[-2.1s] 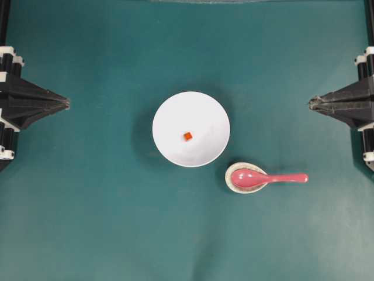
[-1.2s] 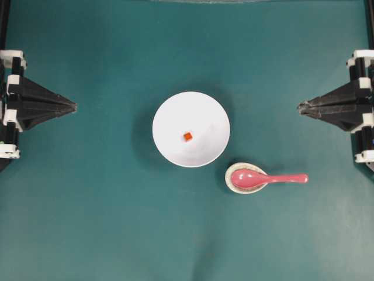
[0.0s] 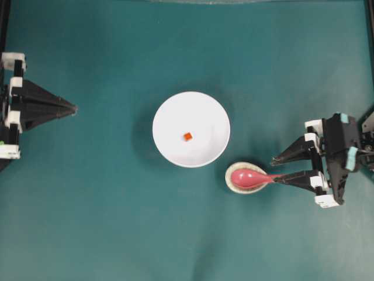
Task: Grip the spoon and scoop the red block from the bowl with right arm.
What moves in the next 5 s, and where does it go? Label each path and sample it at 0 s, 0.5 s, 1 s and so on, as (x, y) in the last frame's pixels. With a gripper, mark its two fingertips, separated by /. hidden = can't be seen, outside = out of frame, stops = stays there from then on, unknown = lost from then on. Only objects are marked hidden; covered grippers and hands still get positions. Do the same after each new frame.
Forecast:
robot's right gripper: (277, 185)/(274, 154) (274, 193)/(272, 162) (280, 192)/(279, 162) (277, 189)/(276, 159) (279, 191)/(279, 161) (279, 189)/(279, 160) (280, 189)/(279, 160) (280, 187)/(279, 162) (280, 185)/(279, 164) (281, 185)/(280, 165) (286, 187)/(285, 166)

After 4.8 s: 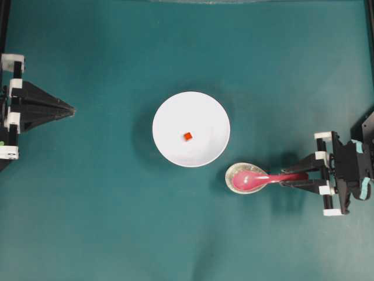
pink soup spoon: (269, 179) (269, 176) (252, 166) (228, 136) (214, 130) (217, 124) (217, 129) (216, 134) (205, 132) (195, 129) (202, 126)
small red block: (188, 136) (188, 136) (188, 136) (188, 136) hidden (188, 136) (188, 136) (188, 136) (179, 133) hidden (191, 133)
robot's left gripper: (79, 109)/(78, 114) (79, 109)/(78, 115) (79, 109)/(78, 115) (76, 108)/(76, 114) (72, 106)/(71, 111) stops
robot's right gripper: (285, 187)/(283, 166) (286, 185)/(284, 164) (272, 173)/(272, 152) (248, 149)/(248, 128) (228, 135)/(232, 118) (230, 125)/(238, 107) (226, 136)/(233, 117) (224, 136)/(231, 118) (212, 136)/(219, 118) (193, 130)/(200, 112) (208, 126)/(215, 107)

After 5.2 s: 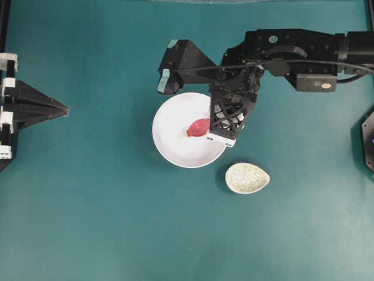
pink soup spoon: (209, 125) (217, 131) (200, 128) (189, 125) (184, 121) (186, 125) (195, 118) (212, 116) (218, 113) (212, 108) (209, 104)
small red block: (191, 133) (191, 133) (175, 129) (165, 126) (161, 121) (160, 124) (171, 115) (189, 112) (195, 111) (189, 107) (185, 104)
robot's right gripper: (218, 128)/(224, 109) (223, 134)/(230, 115) (206, 132)/(213, 114) (196, 129)/(203, 111) (190, 124)/(197, 106) (194, 130)/(200, 111) (206, 126)/(212, 107) (226, 125)/(230, 106) (237, 125)/(240, 103) (229, 117)/(231, 94) (228, 115)/(231, 91)

